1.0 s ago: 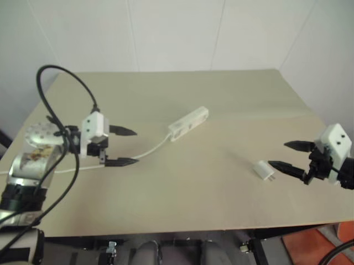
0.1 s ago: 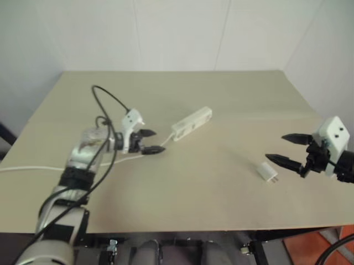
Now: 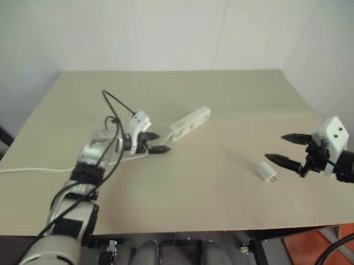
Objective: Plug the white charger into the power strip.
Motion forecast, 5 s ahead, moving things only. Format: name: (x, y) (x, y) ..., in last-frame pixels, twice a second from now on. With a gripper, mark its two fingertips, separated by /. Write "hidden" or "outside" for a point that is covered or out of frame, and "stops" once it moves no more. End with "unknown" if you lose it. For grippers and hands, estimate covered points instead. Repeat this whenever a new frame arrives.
white power strip with blue sockets: (190, 124) (189, 145) (188, 166) (188, 171) (188, 171) (188, 171) (188, 169) (190, 171) (199, 173) stops
white charger: (268, 172) (268, 172) (268, 172) (268, 172) (268, 172) (268, 172) (268, 172) (268, 172) (268, 172) (267, 172) (261, 167)
left gripper: (159, 136)/(170, 149) (155, 154)/(160, 164) (151, 171)/(150, 180) (155, 165)/(154, 181) (165, 153)/(165, 175) (171, 160)/(174, 184) (172, 159)/(175, 181) (172, 161)/(176, 182) (183, 161)/(184, 182) stops
right gripper: (281, 137)/(264, 155) (280, 139)/(264, 156) (279, 141)/(263, 158) (279, 140)/(262, 156) (278, 139)/(262, 155) (276, 139)/(259, 155) (276, 139)/(258, 155) (277, 136)/(259, 153) (275, 138)/(257, 147) (269, 161)/(256, 174) (257, 160)/(246, 170)

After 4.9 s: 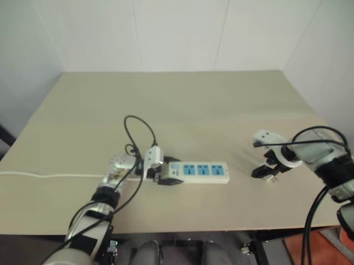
white charger: (266, 172) (239, 148) (212, 125) (189, 153) (183, 159) (185, 161) (187, 163) stops
left gripper: (181, 161)/(184, 182) (181, 161)/(184, 182) (181, 161)/(184, 182) (180, 161)/(182, 182) (179, 162)/(181, 183) (179, 163)/(182, 184) (180, 163)/(183, 185) (180, 163)/(183, 184) (176, 163)/(178, 185) (172, 163)/(172, 185) (146, 157)/(146, 181)
right gripper: (262, 165)/(251, 175) (236, 140)/(227, 148) (210, 115)/(202, 121) (183, 144)/(180, 152) (177, 151)/(174, 160) (179, 153)/(176, 162) (181, 156)/(179, 166) (183, 157)/(181, 167) (186, 157)/(183, 171) (189, 156)/(186, 177) (244, 153)/(236, 176)

